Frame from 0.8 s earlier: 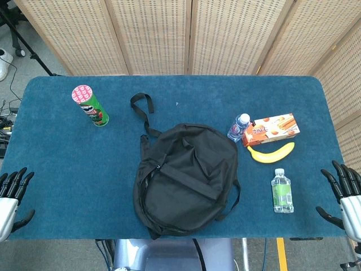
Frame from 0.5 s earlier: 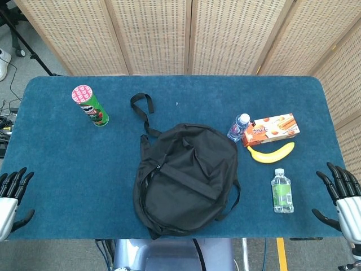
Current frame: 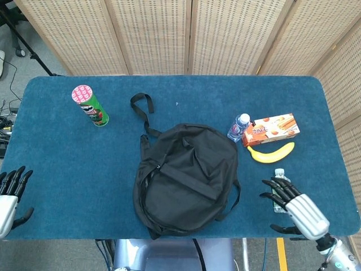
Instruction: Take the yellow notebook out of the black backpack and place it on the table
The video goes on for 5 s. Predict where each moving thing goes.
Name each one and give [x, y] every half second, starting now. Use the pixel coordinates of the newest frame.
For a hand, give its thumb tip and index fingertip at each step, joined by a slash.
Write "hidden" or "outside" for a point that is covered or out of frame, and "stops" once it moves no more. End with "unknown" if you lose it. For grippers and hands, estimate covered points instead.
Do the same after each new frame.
left robot hand: [33, 208]/[32, 171] [31, 207]/[30, 169] [30, 206]/[28, 168] [39, 204]/[40, 168] [71, 201]/[80, 170] [108, 202]/[125, 176] [143, 205]/[162, 185] [168, 206]/[184, 189] [175, 204]/[188, 187] [182, 200]/[195, 183] [187, 199]/[199, 183]
right robot hand: [271, 226]/[260, 195] [234, 228]/[223, 205] [210, 225]/[201, 209] [208, 210]/[203, 197] [210, 190]/[207, 175] [212, 175]/[210, 163] [211, 172]/[210, 161] [212, 170]/[211, 158] [209, 172]/[207, 160] [208, 176]/[205, 163] [208, 177]/[205, 163]

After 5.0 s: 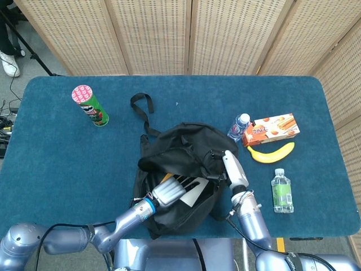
yellow notebook: [188, 178] [190, 174] [188, 171] [178, 167] [166, 173] [158, 167] [113, 145] [79, 141] [76, 165] [76, 173] [76, 173]
left robot hand: [187, 199]/[199, 183] [190, 195]/[200, 179] [189, 191]/[196, 180] [174, 184]/[182, 177] [157, 176]/[165, 172] [142, 163]/[149, 155] [98, 144]/[105, 135] [69, 148]/[77, 130] [65, 178]/[72, 140] [51, 183]/[53, 141] [43, 181]/[43, 141]
right robot hand: [208, 177]/[205, 163] [209, 177]/[206, 164] [210, 175]/[206, 162] [221, 164]/[220, 151] [229, 162]/[229, 148] [230, 165]/[229, 152] [228, 170]/[227, 158] [226, 176]/[225, 163] [221, 185]/[220, 162] [242, 184]/[236, 152] [283, 170]/[267, 144]

